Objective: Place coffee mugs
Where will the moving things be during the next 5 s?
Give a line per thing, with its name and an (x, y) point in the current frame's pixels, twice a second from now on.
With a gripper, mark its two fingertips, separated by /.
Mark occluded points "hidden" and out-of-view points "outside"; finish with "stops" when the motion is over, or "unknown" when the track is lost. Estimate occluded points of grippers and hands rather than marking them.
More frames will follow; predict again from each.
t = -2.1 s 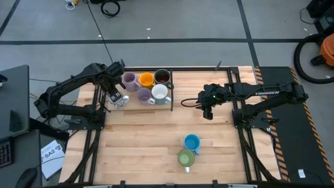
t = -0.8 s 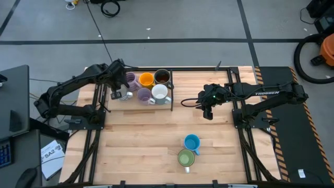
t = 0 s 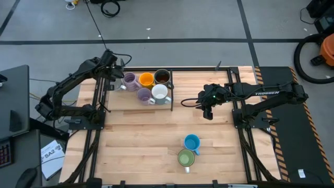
robot's left gripper: (116, 76)/(116, 77) (116, 76)/(116, 78) (117, 76)/(117, 79) (119, 72)/(119, 77) (117, 72)/(117, 76) (116, 71)/(117, 75) (119, 73)/(121, 78) (136, 92)/(137, 97) (156, 111)/(156, 117) (172, 134)/(172, 140) (183, 143)/(184, 149)

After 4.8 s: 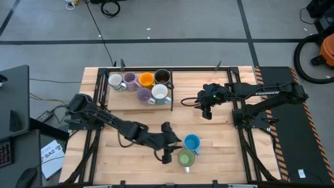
green mug with white handle: (186, 159) (186, 159) (186, 159) (185, 159) (182, 160) (180, 161) (176, 156) (147, 139) (134, 126) (125, 113) (125, 104)
robot's left gripper: (181, 141)/(182, 147) (184, 145)/(185, 151) (182, 146)/(184, 151) (180, 149)/(182, 155) (178, 151)/(179, 155) (177, 152)/(177, 153) (171, 147)/(172, 148) (143, 133)/(144, 133) (130, 119)/(131, 120) (117, 108)/(118, 109) (119, 101)/(120, 102)

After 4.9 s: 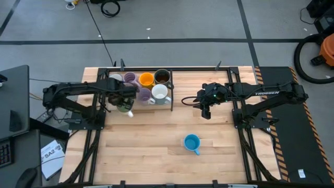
green mug with white handle: (125, 105) (128, 99) stops
robot's left gripper: (118, 103)/(118, 103) (120, 96)/(121, 96) (122, 94)/(123, 94) (122, 94)/(123, 94) (121, 94)/(125, 94) (121, 94)/(127, 94) (118, 95)/(124, 95) (121, 96)/(127, 95) (118, 96)/(124, 98) (143, 106)/(148, 108) (149, 111)/(153, 114)
robot's right gripper: (193, 107)/(193, 102) (193, 107)/(193, 102) (193, 107)/(193, 102) (193, 107)/(193, 102) (193, 107)/(193, 102) (193, 107)/(193, 102) (193, 107)/(193, 102) (193, 107)/(193, 102) (193, 111)/(193, 107) (196, 126)/(196, 122) (197, 133)/(198, 129)

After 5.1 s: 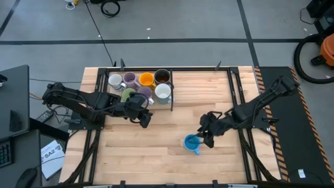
blue mug: (192, 143) (192, 143) (193, 143) (187, 146) (169, 141) (150, 134) (148, 133) (150, 133) (150, 133) (149, 132) (148, 131)
robot's left gripper: (149, 111)/(153, 114) (149, 110)/(153, 114) (149, 110)/(153, 114) (149, 111)/(153, 114) (140, 130)/(142, 136) (134, 143)/(134, 149) stops
robot's right gripper: (197, 136)/(198, 131) (195, 138)/(196, 133) (194, 140)/(196, 135) (188, 141)/(189, 140) (171, 133)/(172, 132) (151, 126)/(151, 125) (150, 127)/(150, 126) (152, 128)/(152, 126) (151, 128)/(152, 126) (148, 128)/(150, 124) (147, 128)/(149, 123)

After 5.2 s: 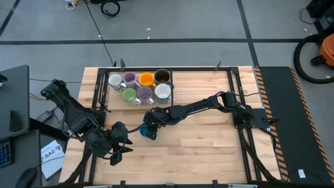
blue mug: (147, 131) (147, 131) (147, 131) (147, 131) (147, 131) (147, 131) (146, 131) (146, 132) (141, 131) (127, 122) (118, 114)
robot's left gripper: (133, 144)/(133, 150) (133, 143)/(133, 150) (134, 140)/(135, 146) (135, 127)/(138, 131) (138, 123)/(142, 125) (140, 124)/(144, 127) (140, 126)/(144, 129) (141, 127)/(143, 128) (137, 125)/(138, 126) (121, 115)/(122, 116) (113, 109)/(114, 109)
robot's right gripper: (147, 128)/(149, 123) (146, 126)/(148, 121) (158, 124)/(159, 118) (181, 130)/(181, 123) (189, 138)/(189, 131) (187, 144)/(187, 137) stops

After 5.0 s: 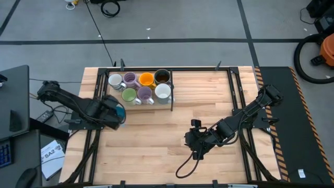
blue mug: (118, 114) (116, 109) (116, 103) (116, 99) (115, 97) stops
robot's left gripper: (113, 109)/(114, 109) (108, 104)/(109, 105) (108, 100)/(109, 100) (106, 97)/(107, 97) (106, 96)/(107, 96) (107, 95)/(108, 95) (106, 97)/(107, 97) (106, 97)/(108, 97) (105, 96)/(109, 96) (105, 94)/(110, 95) (108, 91)/(113, 91)

